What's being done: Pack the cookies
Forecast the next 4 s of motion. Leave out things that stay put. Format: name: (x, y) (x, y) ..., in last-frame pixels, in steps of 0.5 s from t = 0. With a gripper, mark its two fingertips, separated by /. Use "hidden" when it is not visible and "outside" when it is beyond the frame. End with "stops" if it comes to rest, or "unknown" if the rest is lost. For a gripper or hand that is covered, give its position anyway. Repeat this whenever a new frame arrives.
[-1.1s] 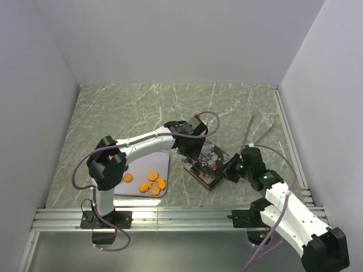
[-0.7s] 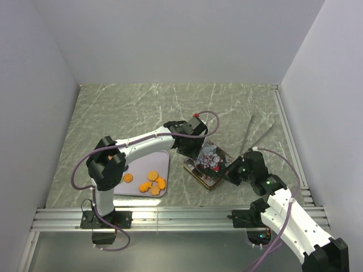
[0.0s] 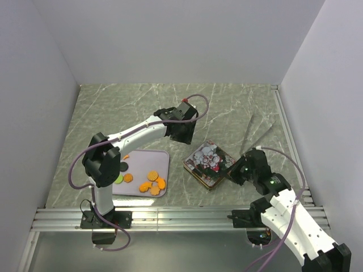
robot's left gripper: (180, 141)/(189, 143) (174, 133)/(183, 134) (165, 138)/(174, 140) (155, 131)/(166, 132) (114, 133)/(135, 130) (108, 151)/(128, 146) (98, 149)/(116, 142) (94, 138)/(110, 131) (98, 134)/(116, 128)
robot's right gripper: (221, 172)/(221, 172) (219, 166)/(219, 166) (218, 170)/(218, 170) (219, 153)/(222, 156) (217, 140)/(229, 144) (225, 146)/(237, 151) (231, 139)/(244, 143) (230, 135)/(245, 138) (228, 135)/(243, 138)

